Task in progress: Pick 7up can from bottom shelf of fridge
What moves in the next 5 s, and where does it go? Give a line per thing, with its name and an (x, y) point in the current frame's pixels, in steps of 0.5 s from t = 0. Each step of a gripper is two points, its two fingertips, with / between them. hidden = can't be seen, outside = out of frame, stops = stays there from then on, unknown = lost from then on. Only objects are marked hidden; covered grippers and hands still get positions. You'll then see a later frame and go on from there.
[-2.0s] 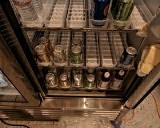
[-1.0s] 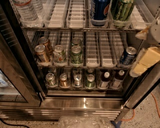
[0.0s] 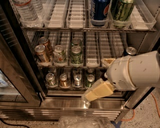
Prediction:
robot gripper with yellow fingers: (83, 98)/(101, 60) (73, 96)/(95, 59) (72, 94)/(96, 60) (59, 102)/(88, 70) (52, 102)/(82, 75) (52, 97)/(82, 70) (51, 93)/(81, 66) (52, 94)/(81, 67) (54, 97)/(82, 71) (55, 100)/(81, 75) (56, 100)/(80, 76)

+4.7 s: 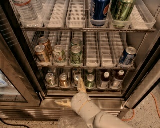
robot gripper with yellow fingers: (55, 102)/(80, 77) (56, 99)/(80, 75) (56, 100)/(79, 77) (55, 101)/(78, 80) (53, 102)/(76, 82) (49, 103)/(72, 85) (47, 104)/(70, 86) (45, 103)/(69, 86) (44, 101)/(67, 84) (45, 102)/(67, 84) (46, 101)/(65, 85)

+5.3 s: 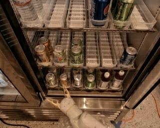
orange soda can: (64, 80) (64, 80) (64, 80) (64, 80) (65, 79) (65, 78) (65, 78) (65, 78) (65, 78) (65, 78) (66, 77)
robot gripper with yellow fingers: (46, 99)/(64, 85) (50, 95)/(60, 86) (48, 96)/(62, 86) (49, 95)/(60, 85) (46, 96)/(63, 83) (47, 93)/(63, 81) (47, 90)/(60, 79) (47, 88)/(59, 78) (47, 85)/(57, 77) (46, 84)/(57, 76) (44, 84)/(57, 74)

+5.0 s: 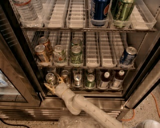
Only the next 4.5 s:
green and silver 7up can: (51, 80) (51, 80) (51, 79) (51, 79) (52, 79) (53, 81) (54, 82) (53, 84) (55, 88) (58, 92)
orange soda can: (66, 77) (66, 77) (66, 77) (66, 77) (66, 77) (65, 78) (65, 79) (65, 80) stops
silver soda can: (52, 72) (52, 72) (52, 72) (51, 72) (51, 72) (52, 72) (52, 72) (52, 76) (52, 77) (51, 79)
robot gripper with yellow fingers: (44, 84)/(57, 74) (44, 84)/(57, 74) (45, 83)/(57, 74) (45, 83)/(56, 75) (46, 82)/(56, 75) (47, 83)/(57, 76) (46, 84)/(57, 76) (46, 88)/(57, 78) (49, 92)/(59, 82) (52, 97)/(62, 86)

